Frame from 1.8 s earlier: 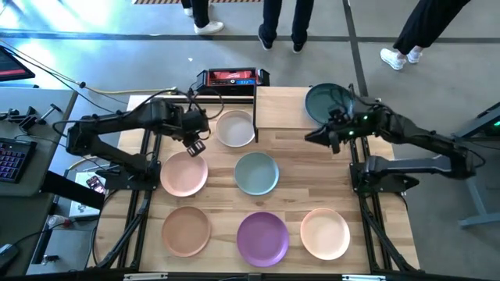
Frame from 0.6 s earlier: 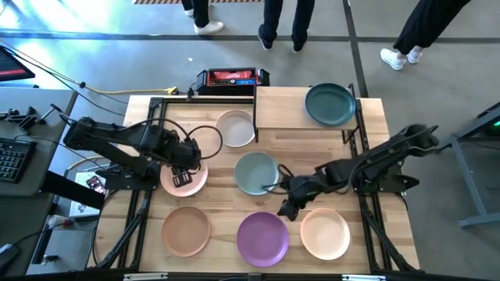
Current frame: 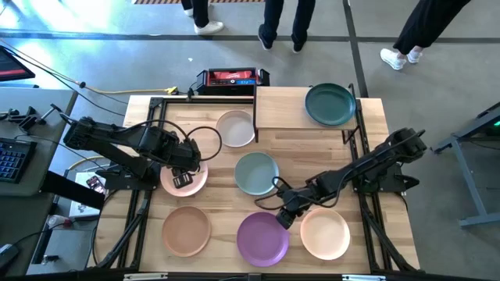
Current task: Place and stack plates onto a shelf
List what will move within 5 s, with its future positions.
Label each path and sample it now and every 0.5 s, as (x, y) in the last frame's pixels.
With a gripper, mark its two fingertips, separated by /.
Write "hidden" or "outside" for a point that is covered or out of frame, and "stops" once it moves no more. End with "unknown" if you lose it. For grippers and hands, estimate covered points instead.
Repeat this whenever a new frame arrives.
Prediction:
purple plate: (262, 239) (262, 239) (262, 239) (262, 239) (263, 237) (264, 234) (270, 215) (287, 169) (309, 127) (329, 91) (340, 72)
robot's left gripper: (184, 160)/(186, 166) (185, 158)/(187, 164) (185, 157)/(188, 163) (185, 157)/(188, 163) (186, 156)/(189, 163) (187, 155)/(189, 162) (187, 155)/(189, 162) (188, 145)/(190, 151) (195, 127)/(198, 133) (197, 115)/(200, 121) (194, 110)/(197, 116)
robot's right gripper: (278, 219)/(280, 216) (279, 218)/(281, 215) (275, 221)/(278, 217) (275, 222)/(278, 219) (279, 220)/(279, 219) (281, 218)/(281, 218) (290, 200)/(290, 200) (309, 163)/(309, 163) (331, 132)/(331, 132) (348, 101)/(348, 101) (359, 82)/(359, 82)

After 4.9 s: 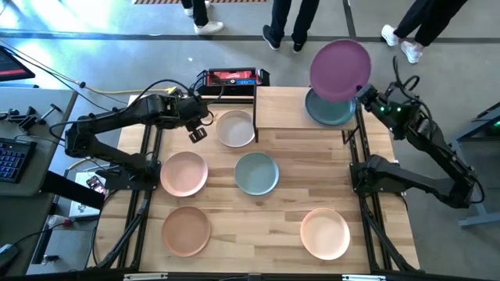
purple plate: (341, 70) (337, 78) (334, 87) (332, 97) (331, 100) (331, 100) (329, 101) (328, 102) stops
robot's right gripper: (357, 86)/(357, 86) (365, 83)/(365, 83) (353, 99)/(353, 99) (355, 106)/(355, 106) (352, 107)/(352, 107) (354, 106)/(354, 106) (352, 107)/(352, 107) stops

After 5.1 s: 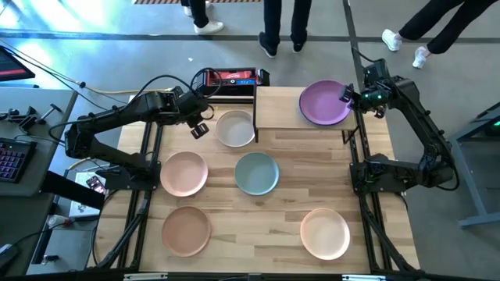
robot's right gripper: (348, 107)/(348, 107) (348, 106)/(348, 106) (348, 104)/(348, 104) (348, 106)/(348, 106) (350, 105)/(350, 105) (346, 104)/(347, 105) (343, 104)/(348, 107) (343, 106)/(348, 108) (333, 108)/(336, 110) (325, 104)/(325, 104) (318, 114)/(316, 114)

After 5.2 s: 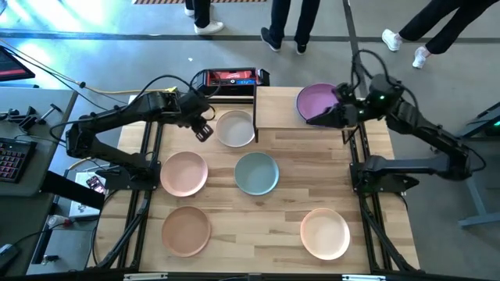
pink plate: (184, 174) (184, 174) (184, 174) (184, 174) (184, 174) (184, 174) (184, 174) (184, 174) (196, 162) (216, 149) (238, 139)
robot's left gripper: (200, 118)/(204, 122) (191, 138)/(196, 142) (193, 154)/(198, 158) (196, 168)/(201, 172) (200, 178)/(205, 181) (201, 182)/(206, 186) (200, 184)/(204, 187) (200, 189)/(200, 189) (201, 184)/(201, 184) (211, 171)/(211, 171) (223, 153)/(223, 153)
robot's right gripper: (309, 122)/(307, 122) (293, 140)/(292, 139) (292, 152)/(291, 150) (293, 155)/(292, 153) (294, 158)/(293, 155) (295, 160)/(293, 157) (295, 160)/(293, 158) (295, 160)/(293, 158) (294, 158)/(292, 154) (289, 137)/(289, 131) (286, 120)/(288, 117)

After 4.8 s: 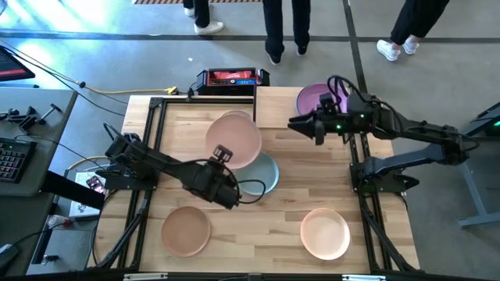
pink plate: (234, 141) (244, 136) (251, 133) (252, 133) (253, 131) (255, 130) (256, 129) (256, 128) (278, 119) (299, 110) (317, 103)
robot's left gripper: (218, 161)/(218, 161) (227, 148)/(227, 148) (230, 149)/(230, 149) (231, 148)/(231, 148) (232, 146)/(232, 146) (236, 146)/(235, 147) (236, 144)/(235, 146) (236, 140)/(234, 146) (226, 136)/(226, 143) (207, 127)/(209, 134) (197, 124)/(200, 131)
robot's right gripper: (288, 124)/(290, 120) (281, 121)/(284, 118) (272, 129)/(276, 125) (272, 131)/(277, 128) (276, 126)/(280, 124) (278, 124)/(278, 124) (279, 123)/(279, 123) (280, 121)/(280, 121) (285, 114)/(285, 114) (319, 103)/(319, 103) (343, 106)/(343, 106)

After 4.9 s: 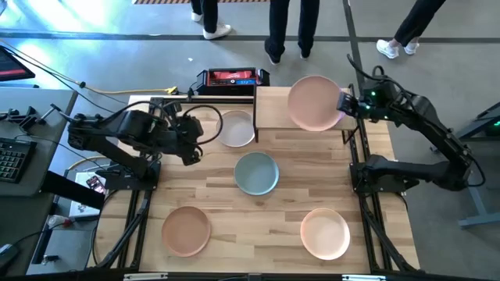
robot's left gripper: (198, 124)/(201, 131) (197, 123)/(199, 130) (195, 119)/(198, 126) (194, 115)/(197, 122) (193, 111)/(195, 118) stops
robot's right gripper: (340, 106)/(340, 106) (346, 104)/(346, 104) (341, 105)/(341, 105) (345, 107)/(345, 107) (345, 106)/(346, 106) (343, 104)/(348, 107) (342, 109)/(347, 111) (343, 111)/(348, 113) (343, 113)/(348, 115) (350, 111)/(355, 113) (344, 104)/(349, 106)

